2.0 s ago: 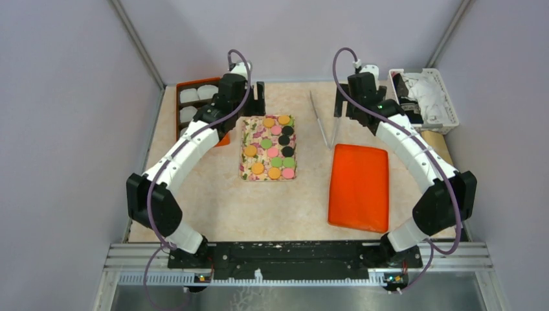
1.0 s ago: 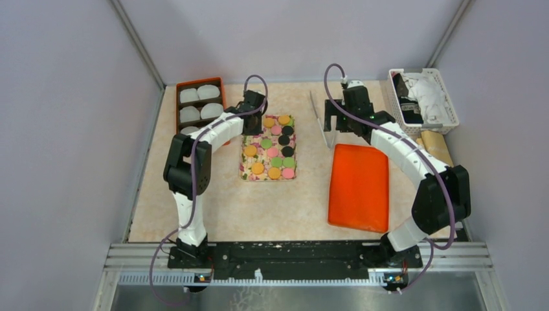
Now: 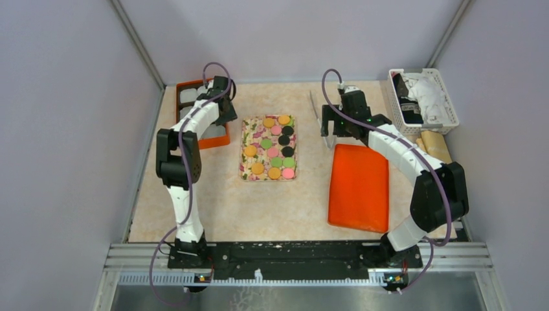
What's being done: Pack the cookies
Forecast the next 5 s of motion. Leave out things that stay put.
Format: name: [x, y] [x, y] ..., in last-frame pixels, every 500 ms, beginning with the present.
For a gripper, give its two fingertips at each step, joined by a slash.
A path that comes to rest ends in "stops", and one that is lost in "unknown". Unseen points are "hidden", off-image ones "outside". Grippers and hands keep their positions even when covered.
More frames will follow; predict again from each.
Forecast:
orange box with white paper cups: [202, 113] [202, 117] [206, 119] [217, 116] [230, 122] [248, 133] [266, 143] [265, 143] [268, 138] [248, 145] [249, 145]
floral tray of cookies: [269, 148] [269, 148] [269, 148] [272, 148] [282, 150] [298, 155] [318, 162] stops
flat orange lid: [359, 187] [359, 187] [359, 187] [359, 187] [359, 187] [363, 189] [373, 192] stops
metal tongs: [327, 119] [327, 119] [327, 119] [327, 119] [327, 119] [337, 119] [360, 118] stops
round orange cookie: [250, 151] [250, 151] [250, 151] [253, 152] [263, 152] [279, 155] [299, 161] stops
round green cookie: [266, 143] [266, 143] [266, 143] [269, 144] [279, 146] [296, 150] [317, 157] stops
robot's left gripper: [223, 123]/[231, 120] [230, 128]/[230, 128] [234, 130]/[234, 130] [241, 130]/[241, 130] [258, 145]/[258, 145] [267, 155]/[267, 155] [288, 170]/[288, 170] [288, 164]/[288, 164] [290, 159]/[291, 159] [274, 167]/[274, 167] [262, 170]/[277, 167]

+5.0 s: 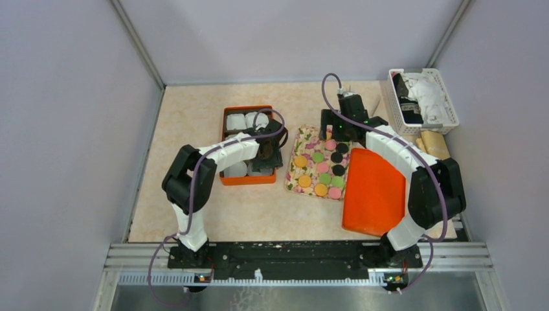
metal tongs: [360, 117] [360, 117] [360, 117] [360, 117] [359, 117] [358, 116] [358, 111] [355, 100] [342, 112] [327, 143] [314, 173]
robot's left gripper: [260, 170]/[276, 168] [264, 154]/[283, 151] [266, 133]/[288, 130] [257, 135]/[278, 132] [255, 140]/[276, 137] [256, 142]/[276, 139] [256, 142]/[276, 139] [256, 140]/[276, 137] [254, 142]/[274, 139] [249, 140]/[270, 136] [243, 138]/[266, 133]
robot's right gripper: [320, 136]/[344, 137] [323, 137]/[347, 138] [342, 123]/[365, 127] [347, 125]/[370, 130] [346, 124]/[366, 129] [354, 125]/[358, 126] [355, 119]/[360, 119] [353, 107]/[363, 108] [340, 119]/[349, 119] [329, 151]/[338, 149] [318, 184]/[326, 180]

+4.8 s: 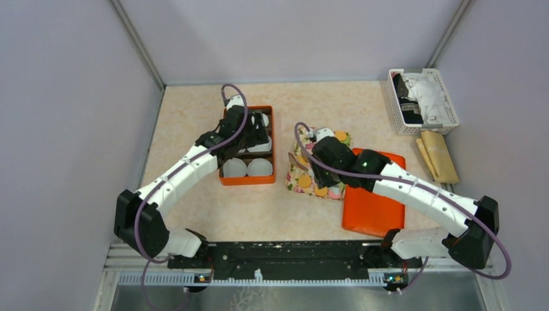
metal tongs: [312, 172] [317, 177] [317, 176] [316, 176] [316, 176] [309, 163] [284, 143] [256, 131] [248, 132] [248, 134] [249, 137]
round orange cookie: [300, 161] [300, 161] [300, 161] [300, 161] [300, 161] [296, 146] hidden [234, 119] [235, 120] stops
robot's left gripper: [243, 139]/[266, 134] [243, 137]/[265, 132] [241, 138]/[264, 133] [240, 140]/[262, 134] [239, 142]/[261, 137] [235, 141]/[256, 134] [220, 126]/[239, 115] [215, 125]/[233, 114] [206, 126]/[224, 113] [201, 127]/[219, 114] [201, 128]/[220, 115]
robot's right gripper: [317, 179]/[326, 175] [320, 184]/[330, 181] [316, 184]/[326, 180] [316, 183]/[324, 180] [317, 186]/[326, 182] [315, 173]/[323, 170] [293, 148]/[301, 144] [256, 134]/[263, 130] [249, 135]/[256, 131] stops

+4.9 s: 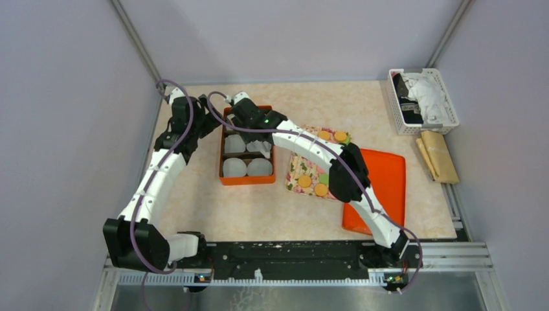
metal tongs: [249, 137] [247, 142] [248, 142] [248, 143] [247, 142] [248, 137] [264, 132] [301, 136] [337, 122] [363, 114] [369, 123]
robot's left gripper: [201, 128]/[219, 115] [202, 129]/[220, 116] [203, 131]/[221, 118] [200, 130]/[219, 117] [200, 129]/[218, 117] [196, 127]/[214, 114] [183, 118]/[201, 103] [201, 121]/[218, 109] [210, 122]/[226, 111] [216, 125]/[231, 114] [220, 127]/[235, 116]
robot's right gripper: [247, 136]/[256, 130] [247, 135]/[260, 127] [246, 148]/[261, 140] [245, 156]/[261, 147] [247, 152]/[257, 147] [250, 147]/[257, 144] [261, 131]/[268, 128] [299, 134]/[307, 132] [346, 129]/[353, 130] [362, 122]/[368, 123] [366, 133]/[372, 133]

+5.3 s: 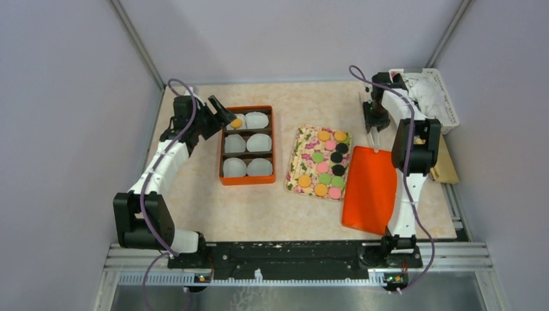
metal tongs: [370, 123] [370, 123] [369, 122] [364, 115] [356, 106] [351, 110] [340, 140] [332, 166] [332, 175] [329, 172] [315, 150]
round green cookie: [318, 157] [318, 157] [318, 157] [318, 157] [318, 157] [318, 157] [318, 157] [318, 157] [318, 157] [316, 153] [301, 134]
robot's right gripper: [369, 133]/[377, 132] [364, 135]/[383, 133] [367, 135]/[375, 135] [357, 128]/[364, 127] [359, 119]/[369, 118] [349, 121]/[359, 120] [333, 152]/[345, 149] [330, 178]/[341, 174] [331, 183]/[342, 179] [332, 185]/[340, 182] [320, 163]/[328, 161]

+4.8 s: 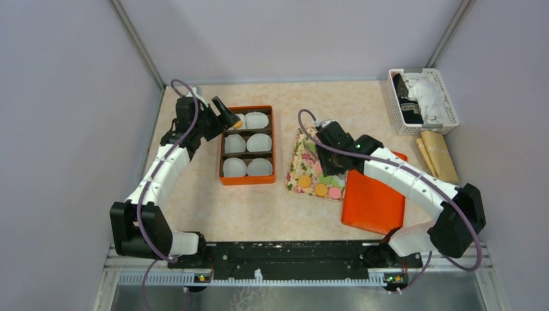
metal tongs: [325, 159] [296, 133] [277, 129] [273, 130] [273, 130] [286, 130] [315, 161] [327, 173] [329, 158] [327, 153] [327, 153]
round green cookie: [311, 143] [280, 117] [260, 117] [258, 119] stops
robot's left gripper: [223, 128]/[238, 118] [210, 122]/[226, 109] [209, 124]/[225, 112] [208, 124]/[225, 112] [208, 124]/[225, 112] [209, 125]/[226, 112] [214, 125]/[230, 113] [218, 127]/[233, 115] stops
robot's right gripper: [325, 171]/[333, 168] [295, 141]/[303, 138] [276, 138]/[283, 134] [274, 138]/[280, 134] [273, 137]/[281, 133] [283, 141]/[290, 138] [315, 168]/[325, 165] [326, 185]/[338, 182] [329, 166]/[339, 165] stops

